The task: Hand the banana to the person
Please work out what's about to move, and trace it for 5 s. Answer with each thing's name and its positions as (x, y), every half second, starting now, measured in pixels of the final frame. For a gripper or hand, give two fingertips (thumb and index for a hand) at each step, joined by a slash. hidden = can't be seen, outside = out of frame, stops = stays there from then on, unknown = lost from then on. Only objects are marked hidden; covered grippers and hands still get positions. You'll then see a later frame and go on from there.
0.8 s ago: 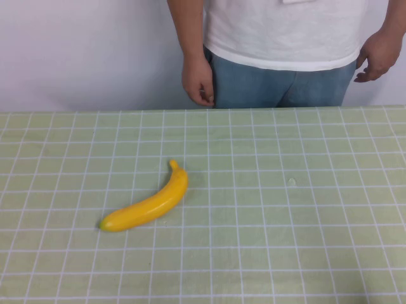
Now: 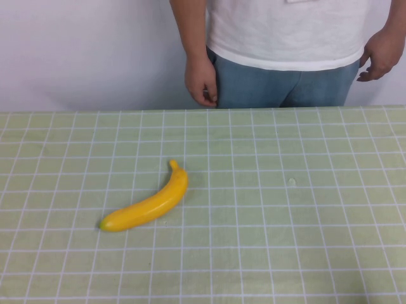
yellow banana: (150, 203) (150, 203) (150, 203) (150, 203) (150, 203) (150, 203) (150, 203) (152, 204) (153, 205) (151, 206) (145, 177)
human hand on the left: (214, 101)/(216, 105) (213, 99)/(214, 104) (215, 100)/(217, 104) (217, 100)/(219, 105) (217, 100)/(219, 105) (217, 99)/(219, 105) (216, 100)/(218, 105) (218, 99)/(219, 105) (231, 102)/(226, 107) (223, 145)/(256, 181) (202, 142)/(247, 182)
human hand on the right: (360, 67)/(357, 80) (358, 68)/(355, 82) (359, 67)/(356, 81) (360, 67)/(356, 80) (360, 67)/(356, 80) (360, 64)/(355, 79) (360, 65)/(357, 79) (361, 65)/(357, 79) (361, 66)/(358, 80) (364, 64)/(364, 77) (369, 63)/(362, 73)
robot's left gripper: outside outside outside outside outside (16, 120)/(26, 123) (107, 177)/(131, 198) (119, 210)/(141, 230) (125, 207)/(142, 223) (126, 216)/(140, 229) (123, 201)/(133, 211)

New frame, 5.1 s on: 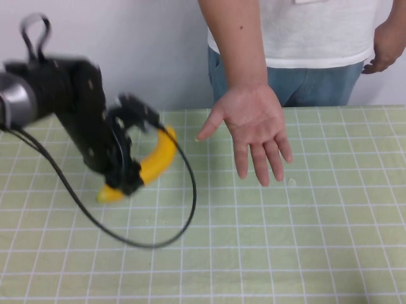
yellow banana: (144, 170) (173, 53) (246, 80) (248, 122) (230, 127) (227, 120) (227, 122) (226, 122) stops
human hand on the left: (198, 139)/(242, 177) (193, 135)/(240, 172) (196, 134)/(246, 170) (198, 133)/(243, 162) (185, 128)/(233, 149) (233, 116)/(235, 120) (235, 118)/(236, 122) stops
human hand on the right: (370, 63)/(362, 72) (364, 62)/(361, 74) stops
robot's left gripper: (120, 182)/(130, 193) (129, 47)/(142, 63) (222, 81)/(231, 102) (211, 136)/(217, 154) (199, 72)/(221, 114) outside (84, 160)/(84, 160) (61, 214)/(62, 214) outside outside outside

